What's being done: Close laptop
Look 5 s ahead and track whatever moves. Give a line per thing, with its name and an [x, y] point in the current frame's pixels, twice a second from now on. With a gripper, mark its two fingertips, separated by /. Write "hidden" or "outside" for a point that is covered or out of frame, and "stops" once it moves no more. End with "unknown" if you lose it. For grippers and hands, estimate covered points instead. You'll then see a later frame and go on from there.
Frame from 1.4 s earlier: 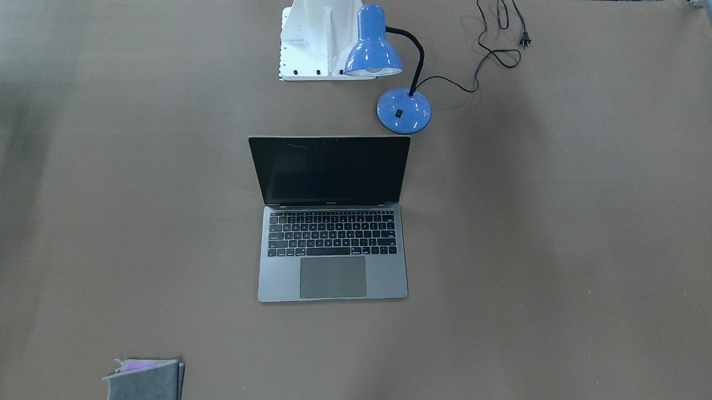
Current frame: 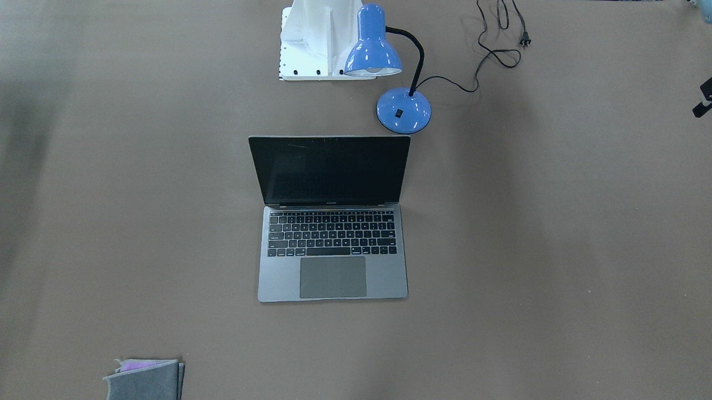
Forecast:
silver laptop: [332, 218] [332, 218] [332, 218] [332, 218] [332, 218] [332, 220] [332, 230] [332, 239] [332, 246] [333, 251] [333, 252]
robot's left gripper: outside/[695, 116] [673, 118]/[633, 111] [562, 107]/[533, 103] [461, 94]/[460, 94] [426, 108]/[426, 108] [401, 130]/[401, 130] [393, 138]/[393, 138] [387, 170]/[387, 170] [396, 223]/[396, 223] [397, 261]/[397, 261] [398, 278]/[398, 278]
robot's right gripper: outside [18, 159]/outside [143, 120]/[114, 126] [229, 100]/[228, 101] [261, 105]/[261, 105] [266, 127]/[266, 127] [263, 141]/[263, 141] [262, 162]/[262, 162] [272, 207]/[272, 207] [280, 260]/[280, 260] [283, 277]/[283, 277]

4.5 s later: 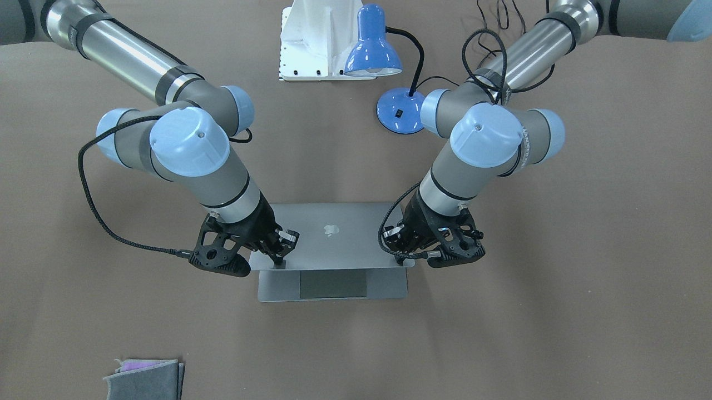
robot's left gripper: [397, 258]/[397, 258] [398, 277]/[398, 277] [401, 283]/[401, 283] [398, 279]/[398, 279] [498, 224]/[498, 224] [659, 169]/[636, 165] outside outside outside stops
robot's right gripper: [280, 257]/[280, 257] [283, 276]/[283, 276] [280, 282]/[280, 282] [269, 279]/[269, 279] [120, 236]/[120, 236] outside outside outside outside outside outside

